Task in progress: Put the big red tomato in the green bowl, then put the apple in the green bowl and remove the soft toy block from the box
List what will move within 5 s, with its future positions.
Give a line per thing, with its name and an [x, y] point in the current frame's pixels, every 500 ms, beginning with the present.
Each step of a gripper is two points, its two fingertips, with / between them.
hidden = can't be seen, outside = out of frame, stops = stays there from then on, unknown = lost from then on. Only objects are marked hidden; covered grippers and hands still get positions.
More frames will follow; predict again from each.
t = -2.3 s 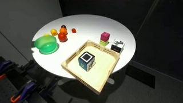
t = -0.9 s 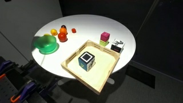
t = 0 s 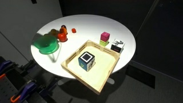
gripper: [34, 4]/outside [47, 10]/[40, 6] [57, 17]/[50, 14] [61, 24]/[54, 21] [61, 25]/[55, 22] [61, 25]/[55, 22] [61, 27]/[54, 25] [65, 30]/[57, 28] [67, 31]/[59, 30] [67, 33]/[59, 31] [67, 34]/[59, 32]

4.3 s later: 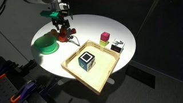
big red tomato: [62, 37] [62, 37] [62, 37] [62, 36] [62, 35] [61, 33] [58, 30] [53, 29] [47, 32] [43, 39] [46, 41]
gripper: [67, 32]/[59, 30] [67, 33]/[59, 32] [67, 35]/[59, 33] [66, 36]/[60, 34] [66, 35]/[60, 34] [65, 32]/[59, 31] [63, 27]/[56, 26] [58, 26]/[50, 25] [51, 30]/[44, 29] [48, 38]/[41, 36] [50, 42]/[43, 40]

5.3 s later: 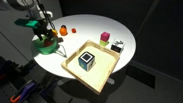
gripper: [51, 43]/[42, 41] [51, 42]/[42, 40] [51, 36]/[42, 34] [53, 31]/[45, 28] [57, 30]/[49, 28] [59, 29]/[50, 28] [57, 29]/[48, 29] stops

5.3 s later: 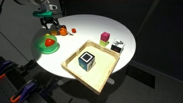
yellow apple: [54, 32] [54, 32] [53, 32] [51, 30] [50, 27] [46, 28] [43, 29] [41, 32] [41, 37] [41, 43] [40, 44]
gripper: [57, 30]/[48, 29] [57, 31]/[48, 30] [56, 31]/[50, 31] [55, 30]/[50, 30] [52, 26]/[47, 26] [48, 24]/[42, 24] [45, 27]/[39, 27] [43, 32]/[37, 30] [42, 37]/[37, 35] [43, 39]/[36, 36] [46, 37]/[38, 34]

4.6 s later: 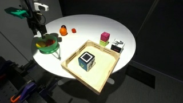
gripper: [43, 39]/[36, 35] [46, 37]/[39, 33] [52, 33]/[45, 29] [59, 35]/[52, 30] [67, 37]/[60, 32] [77, 40]/[67, 36] [81, 39]/[70, 35] [81, 40]/[70, 36] [85, 44]/[74, 39] [86, 51]/[77, 45] [88, 55]/[79, 47]

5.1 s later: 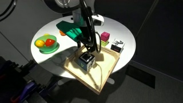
blue and black soft toy block: [87, 61] [87, 61] [87, 61] [87, 61] [87, 61] [86, 57] [82, 49] [79, 41] [77, 38] [76, 40] [77, 41]
gripper: [88, 55]/[79, 48] [89, 60]/[80, 52] [89, 62]/[81, 54] [90, 63]/[81, 55] [89, 63]/[83, 57] [87, 57]/[84, 54] [84, 45]/[82, 44] [78, 38]/[77, 37] [75, 35]/[73, 34] [74, 38]/[73, 37] [76, 39]/[74, 38]

